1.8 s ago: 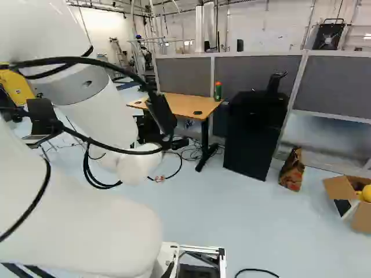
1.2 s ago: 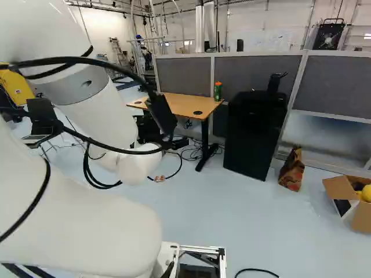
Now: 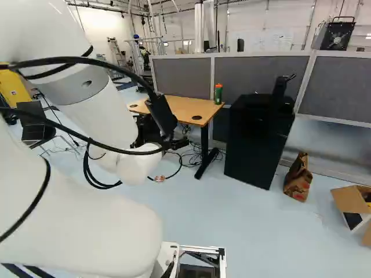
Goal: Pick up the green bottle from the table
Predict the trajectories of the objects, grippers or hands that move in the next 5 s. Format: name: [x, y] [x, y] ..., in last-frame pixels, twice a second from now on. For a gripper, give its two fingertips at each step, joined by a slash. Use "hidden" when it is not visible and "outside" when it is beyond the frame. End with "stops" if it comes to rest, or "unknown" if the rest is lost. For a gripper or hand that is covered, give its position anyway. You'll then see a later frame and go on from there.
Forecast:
green bottle with orange cap: [218, 94] [218, 96] [218, 99] [216, 102] [214, 105] [208, 108] [199, 111] [193, 113] stops
black two-finger gripper: [164, 141]/[187, 141] [164, 141]/[187, 141] [164, 141]/[187, 141] [164, 141]/[187, 141] [164, 141]/[187, 141] [164, 141]/[187, 141] [164, 141]/[187, 141] [164, 138]/[187, 138] [165, 133]/[187, 134] [168, 127]/[188, 129] [172, 123]/[192, 125]

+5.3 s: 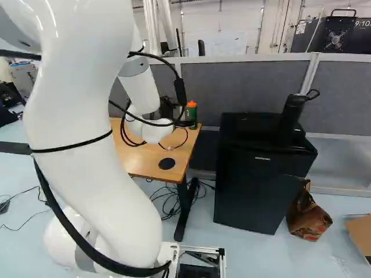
green bottle with orange cap: [192, 115] [192, 115] [192, 115] [192, 115] [192, 115] [192, 115] [192, 115] [190, 116] [188, 117] [186, 116] [183, 116]
black two-finger gripper: [174, 121]/[194, 122] [178, 118]/[196, 119] [182, 116]/[198, 118] [186, 112]/[202, 113] [188, 110]/[202, 111] [187, 110]/[198, 110] [186, 109]/[198, 109] [183, 109]/[197, 109] [181, 109]/[195, 110] [178, 108]/[194, 108] [175, 107]/[190, 108]

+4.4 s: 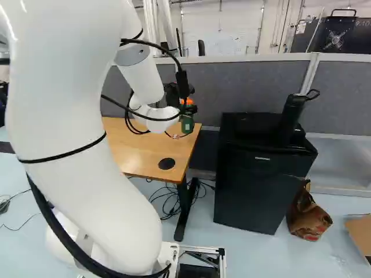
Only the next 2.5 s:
green bottle with orange cap: [187, 116] [183, 116] [180, 116] [178, 116] [177, 124] [173, 140]
black two-finger gripper: [179, 108]/[194, 108] [176, 107]/[191, 108] [172, 107]/[188, 107] [170, 107]/[186, 107] [169, 114]/[185, 115] [166, 130]/[182, 131]

